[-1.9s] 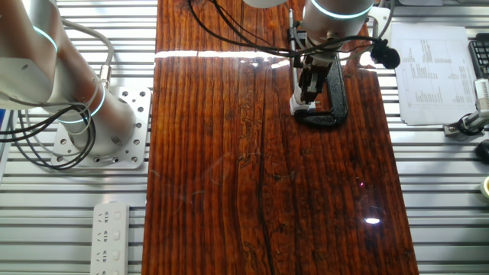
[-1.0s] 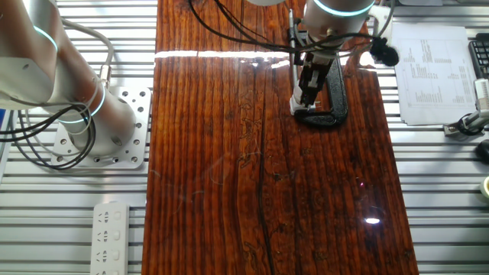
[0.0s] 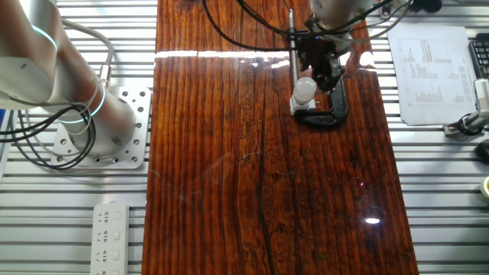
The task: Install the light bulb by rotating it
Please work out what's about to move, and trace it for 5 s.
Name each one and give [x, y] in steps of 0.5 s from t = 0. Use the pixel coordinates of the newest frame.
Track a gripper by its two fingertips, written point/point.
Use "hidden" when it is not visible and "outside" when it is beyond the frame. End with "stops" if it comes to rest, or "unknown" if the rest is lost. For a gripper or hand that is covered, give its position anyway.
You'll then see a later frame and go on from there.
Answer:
gripper: [305, 71]/[319, 91] [301, 71]/[323, 83] [299, 74]/[324, 76] [299, 78]/[324, 71] [296, 85]/[321, 69] [295, 92]/[318, 73] [296, 96]/[318, 75] [301, 95]/[316, 79] stops

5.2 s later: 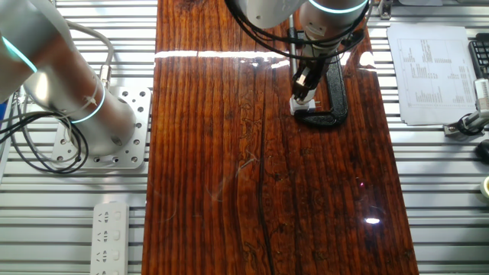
gripper: [302, 97]/[315, 79] [303, 95]/[313, 82] [302, 94]/[314, 82] [301, 94]/[314, 83] [300, 94]/[315, 85] [299, 92]/[316, 86] [299, 90]/[317, 89] [299, 88]/[317, 91] [299, 87]/[316, 93] stops

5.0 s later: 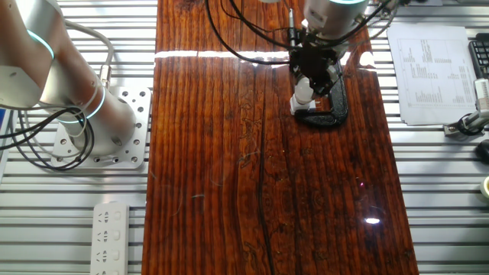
gripper: [300, 85]/[314, 96] [302, 83]/[312, 98] [304, 83]/[310, 98] [306, 82]/[308, 99] [307, 82]/[307, 98] [308, 82]/[306, 98] [309, 83]/[305, 98] [308, 82]/[307, 98] [308, 73]/[310, 99] [303, 63]/[317, 98] [296, 66]/[321, 87]

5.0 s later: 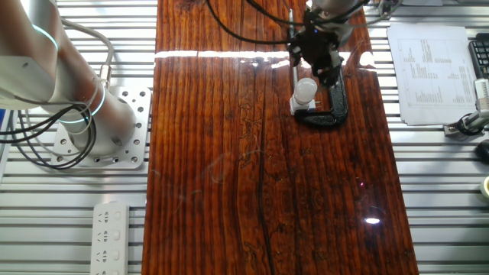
gripper: [296, 66]/[321, 87] [291, 69]/[324, 77] [290, 75]/[322, 69] [291, 83]/[317, 67] [293, 95]/[313, 75] [298, 92]/[315, 77] [299, 94]/[316, 79] [299, 96]/[316, 80] [301, 94]/[314, 83] stops

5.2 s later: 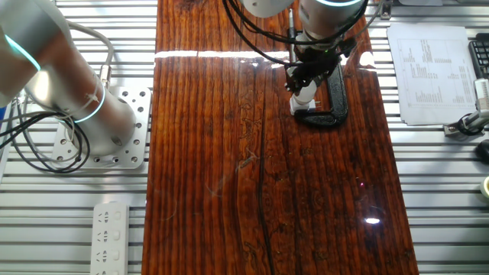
gripper: [299, 92]/[315, 85] [298, 90]/[316, 87] [298, 88]/[316, 89] [299, 88]/[317, 92] [299, 86]/[316, 94] [300, 85]/[315, 96] [302, 84]/[313, 97] [303, 83]/[311, 98] [305, 82]/[309, 98] stops

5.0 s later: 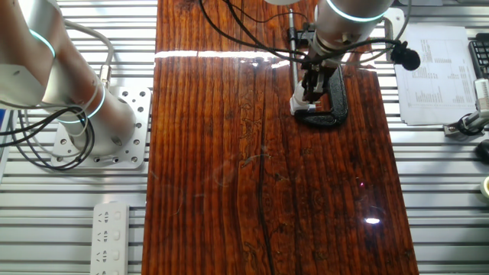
gripper: [307, 81]/[307, 98] [306, 78]/[310, 99] [300, 65]/[320, 100] [294, 69]/[323, 88] [288, 65]/[327, 74] [289, 68]/[322, 63] [288, 71]/[317, 59] [291, 83]/[317, 66] [297, 88]/[323, 71] [298, 92]/[322, 73] [298, 96]/[321, 76]

